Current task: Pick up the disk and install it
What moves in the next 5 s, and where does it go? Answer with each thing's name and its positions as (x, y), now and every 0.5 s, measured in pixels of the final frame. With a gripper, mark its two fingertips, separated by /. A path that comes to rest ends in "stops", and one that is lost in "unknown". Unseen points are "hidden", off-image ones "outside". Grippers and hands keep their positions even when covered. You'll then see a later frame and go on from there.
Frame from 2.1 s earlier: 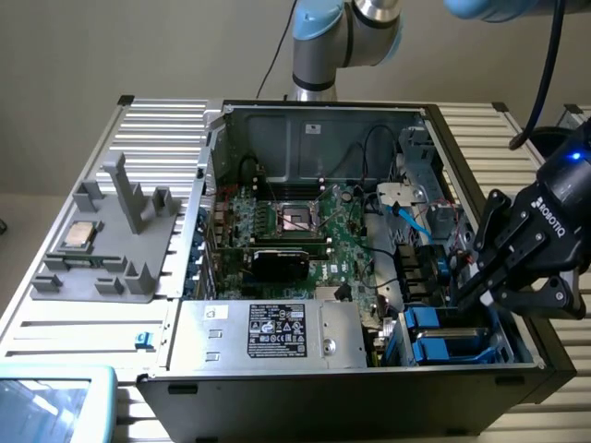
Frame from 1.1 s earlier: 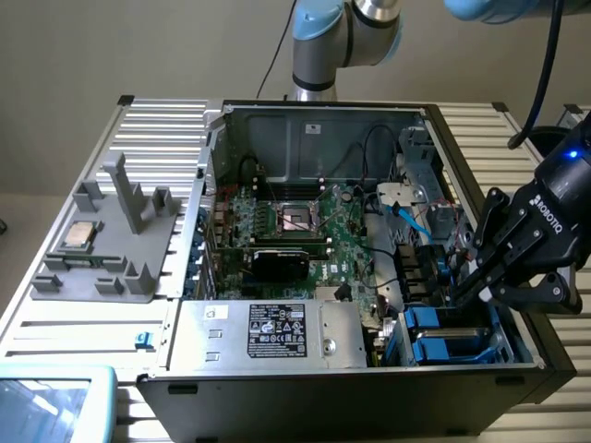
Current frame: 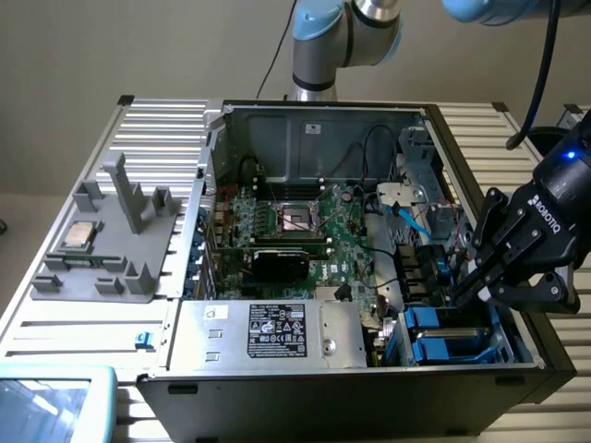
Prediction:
black Robotiq gripper: (452, 295)/(459, 305) (452, 295)/(459, 305) (452, 296)/(458, 306) (451, 297)/(457, 307) (451, 298)/(457, 308) (450, 298)/(457, 309) (450, 299)/(456, 309) (450, 299)/(456, 309) (450, 299)/(456, 309) (450, 293)/(461, 318) (452, 284)/(469, 324)

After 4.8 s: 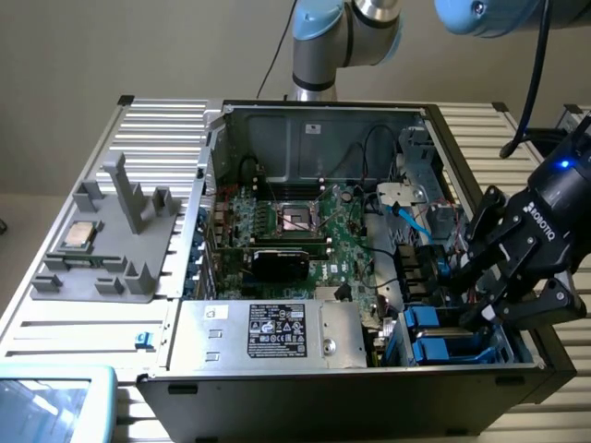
black Robotiq gripper: (451, 290)/(464, 324) (453, 274)/(476, 325) (456, 258)/(489, 326) (456, 259)/(489, 326) (455, 261)/(489, 329) (459, 254)/(494, 324) (466, 243)/(502, 315) (476, 228)/(513, 300) stops

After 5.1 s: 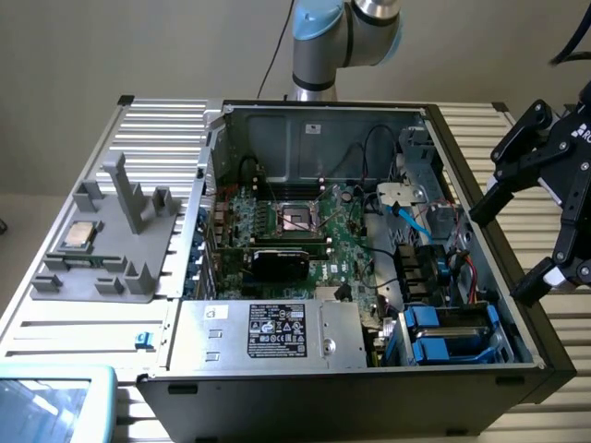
black Robotiq gripper: (477, 224)/(515, 297) (476, 226)/(513, 298) (476, 228)/(513, 300) (480, 230)/(517, 302) (483, 232)/(521, 304) (487, 234)/(525, 306) (489, 234)/(527, 307) (492, 235)/(530, 308) (498, 237)/(535, 311) stops

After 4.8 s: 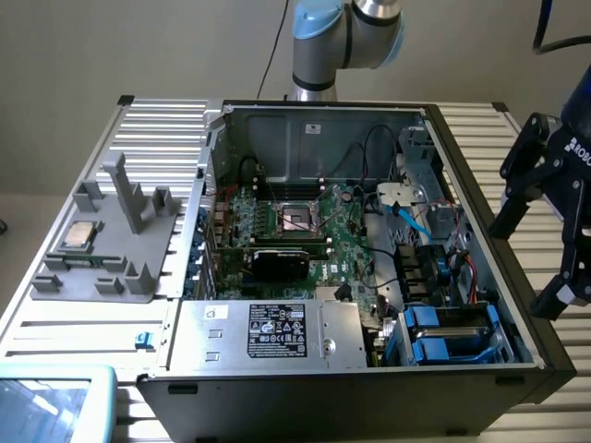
black Robotiq gripper: (497, 238)/(535, 312) (496, 240)/(535, 315) (494, 243)/(535, 317) (494, 245)/(533, 320) (494, 246)/(532, 321) (496, 246)/(535, 323) (496, 246)/(535, 323) (496, 246)/(533, 322) (496, 246)/(532, 323) (494, 247)/(528, 323) (490, 247)/(523, 324)

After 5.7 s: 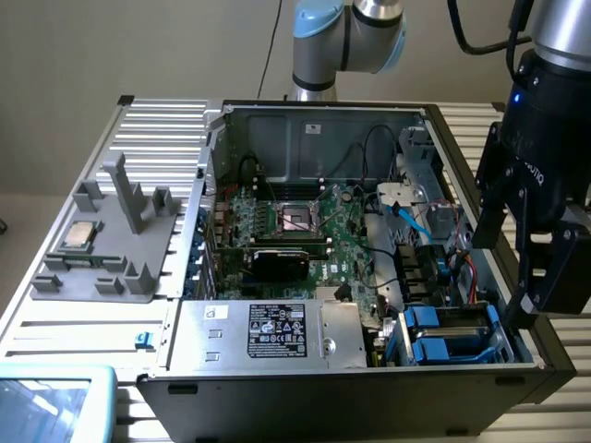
black Robotiq gripper: (482, 248)/(513, 325) (482, 249)/(512, 326) (483, 250)/(509, 327) (474, 253)/(498, 330) (456, 258)/(475, 332) (450, 260)/(465, 332) (446, 261)/(457, 327) (443, 260)/(453, 314) (442, 260)/(452, 310) (445, 264)/(456, 306) (446, 265)/(455, 309)

